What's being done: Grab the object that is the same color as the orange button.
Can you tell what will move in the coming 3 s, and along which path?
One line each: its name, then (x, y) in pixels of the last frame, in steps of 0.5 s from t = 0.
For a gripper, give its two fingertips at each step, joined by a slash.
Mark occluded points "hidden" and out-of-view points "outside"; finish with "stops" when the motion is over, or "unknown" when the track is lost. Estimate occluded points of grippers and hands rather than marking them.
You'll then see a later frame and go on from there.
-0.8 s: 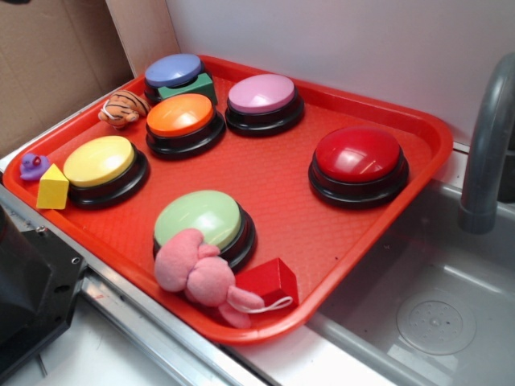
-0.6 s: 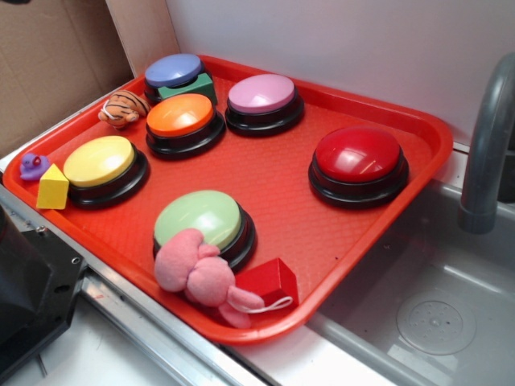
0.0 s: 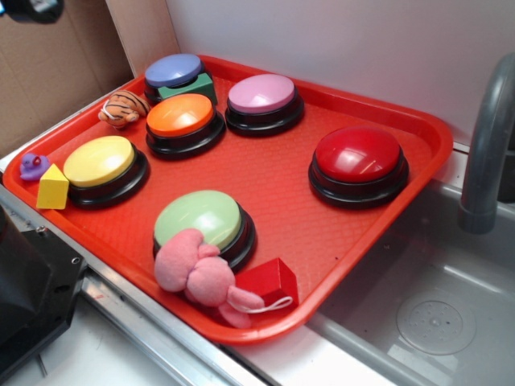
robot's right gripper: (2, 16)/(46, 21) (34, 48)/(90, 44) (48, 61)/(106, 56) (67, 94)/(120, 87) (82, 118)/(132, 109) (88, 133)/(135, 123) (99, 128)/(129, 122)

